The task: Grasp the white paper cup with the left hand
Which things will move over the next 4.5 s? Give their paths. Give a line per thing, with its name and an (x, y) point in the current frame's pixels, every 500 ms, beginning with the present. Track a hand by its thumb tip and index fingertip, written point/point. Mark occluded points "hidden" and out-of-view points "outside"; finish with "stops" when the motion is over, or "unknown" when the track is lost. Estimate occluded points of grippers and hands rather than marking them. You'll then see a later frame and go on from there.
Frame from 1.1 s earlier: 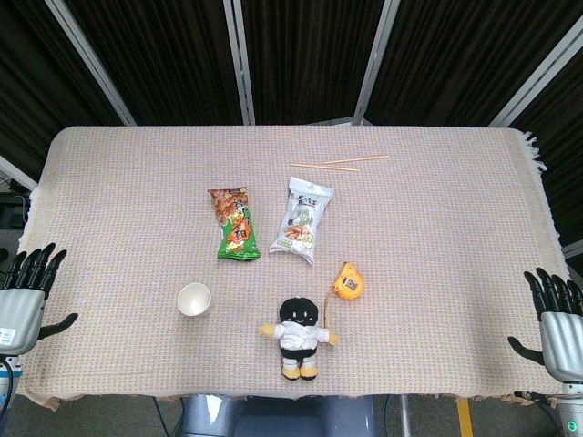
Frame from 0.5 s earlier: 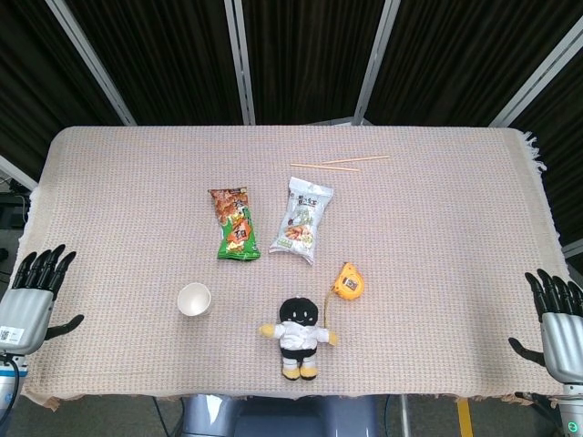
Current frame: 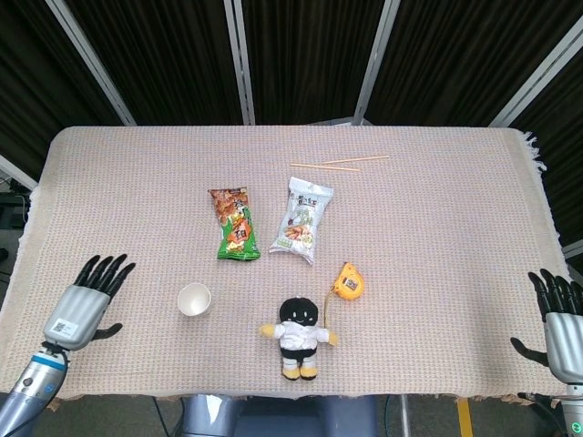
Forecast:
white paper cup: (195, 300) (195, 300) (197, 299) (204, 296) (198, 289) (175, 285) (171, 284) (177, 286) (200, 286) (207, 293)
left robot hand: (121, 325)/(135, 264) (168, 321)/(188, 271) (188, 317)/(206, 278) (199, 307)/(209, 280) (193, 302)/(201, 274) (171, 301)/(179, 265) (177, 304)/(188, 265) (186, 302)/(192, 273) (211, 300)/(212, 272) (219, 306)/(220, 279)

